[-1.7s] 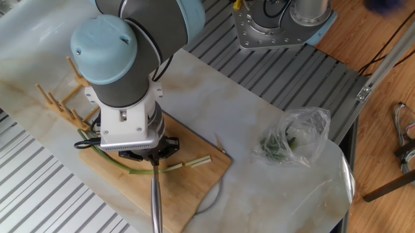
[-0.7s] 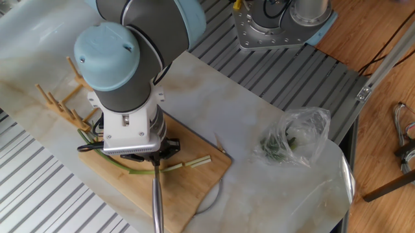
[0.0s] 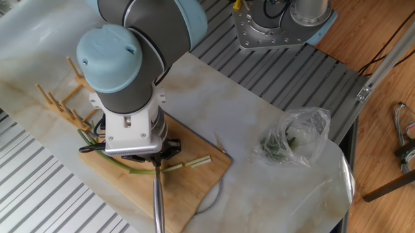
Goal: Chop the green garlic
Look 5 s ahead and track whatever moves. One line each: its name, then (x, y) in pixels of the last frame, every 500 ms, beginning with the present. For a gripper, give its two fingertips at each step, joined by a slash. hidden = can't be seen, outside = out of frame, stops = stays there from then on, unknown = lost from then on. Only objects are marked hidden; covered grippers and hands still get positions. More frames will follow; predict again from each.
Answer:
steel cleaver: (158, 175) (158, 175) (158, 175) (158, 175) (160, 175) (161, 175) (165, 176) (169, 177) stops
long green garlic stalks: (122, 159) (122, 159) (122, 159) (123, 160) (124, 160) (124, 161) (127, 162) (130, 163) stops
green-white garlic piece: (171, 168) (171, 168) (171, 168) (172, 168) (174, 169) (175, 169) (179, 170) (183, 170) stops
gripper: (159, 163)/(158, 163) (159, 163)/(158, 163) (159, 163)/(158, 163) (160, 164)/(159, 164) (161, 164)/(160, 164) (163, 164)/(162, 164) (166, 165)/(166, 165) (171, 166)/(170, 166) stops

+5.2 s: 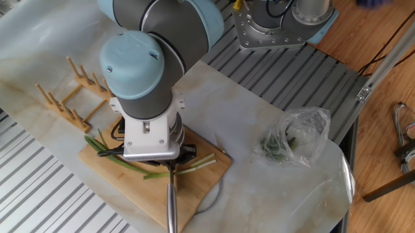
steel cleaver: (172, 178) (173, 179) (173, 179) (173, 180) (172, 181) (172, 181) (172, 180) (172, 179) (171, 177) (173, 172) (174, 168)
long green garlic stalks: (132, 164) (133, 164) (132, 167) (131, 170) stops
gripper: (174, 167)/(173, 167) (175, 168)/(175, 168) (175, 169)/(175, 169) (174, 169)/(174, 169) (173, 170)/(173, 170) (173, 170)/(172, 170) (174, 171)/(173, 171) (173, 167)/(173, 167) (174, 167)/(173, 167) (175, 162)/(175, 162) (177, 155)/(176, 155)

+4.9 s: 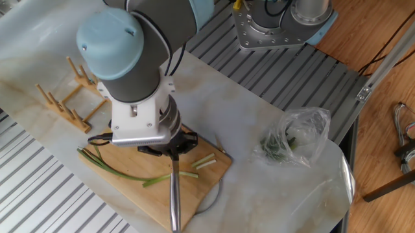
steel cleaver: (175, 168) (171, 168) (171, 170) (171, 170) (172, 171) (174, 172) (177, 173) (182, 175) (184, 176) (181, 177) (180, 179)
long green garlic stalks: (130, 173) (130, 173) (130, 173) (130, 173) (130, 173) (127, 172) (123, 171) stops
green-white garlic piece: (187, 174) (187, 174) (187, 174) (187, 174) (187, 174) (189, 175) (193, 176) stops
gripper: (178, 157)/(177, 157) (174, 155)/(173, 155) (174, 158)/(173, 158) (173, 158)/(173, 158) (174, 160)/(174, 160) (178, 160)/(177, 160) (180, 161)/(179, 161) (184, 164)/(184, 164) (189, 164)/(189, 164) (186, 166)/(185, 166) (182, 169)/(181, 169)

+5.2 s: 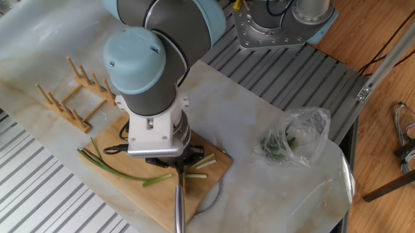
steel cleaver: (180, 179) (183, 178) (187, 176) (190, 173) (190, 171) (192, 171) (197, 171) (198, 169) (198, 167) (199, 165) (202, 164)
gripper: (183, 169)/(182, 169) (186, 168)/(185, 169) (189, 165)/(188, 165) (192, 163)/(192, 164) (189, 161)/(188, 161) (191, 163)/(190, 163) (193, 167)/(193, 168) (191, 166)/(191, 166) (190, 166)/(189, 166) (193, 164)/(192, 164) (196, 162)/(196, 162)

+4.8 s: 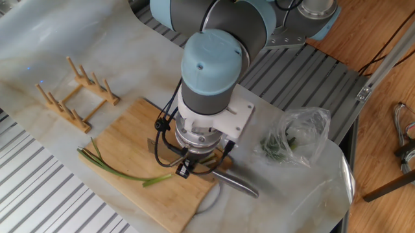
steel cleaver: (201, 165) (204, 163) (206, 161) (206, 160) (206, 157) (206, 153) (202, 152) (197, 156) (198, 162) (202, 167) (204, 166)
gripper: (195, 163)/(195, 163) (198, 162)/(197, 162) (201, 160)/(201, 161) (202, 159)/(201, 159) (202, 157)/(202, 157) (202, 153)/(202, 154) (197, 151)/(197, 151) (192, 155)/(192, 156) (193, 160)/(193, 161) (197, 169)/(197, 169) (200, 166)/(200, 167)

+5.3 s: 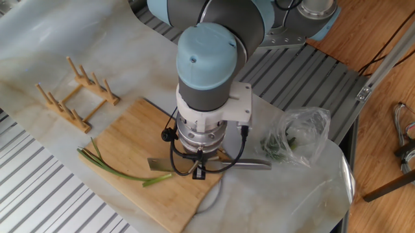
steel cleaver: (205, 165) (206, 163) (207, 162) (208, 159) (209, 157) (212, 155) (213, 155) (212, 151) (206, 147) (193, 155) (180, 159)
gripper: (201, 165)/(201, 166) (202, 164)/(202, 165) (203, 162)/(203, 163) (203, 159)/(203, 160) (205, 156)/(205, 157) (208, 154)/(208, 155) (211, 155)/(211, 156) (207, 146)/(207, 147) (199, 138)/(198, 139) (187, 144)/(186, 144) (171, 150)/(171, 150)

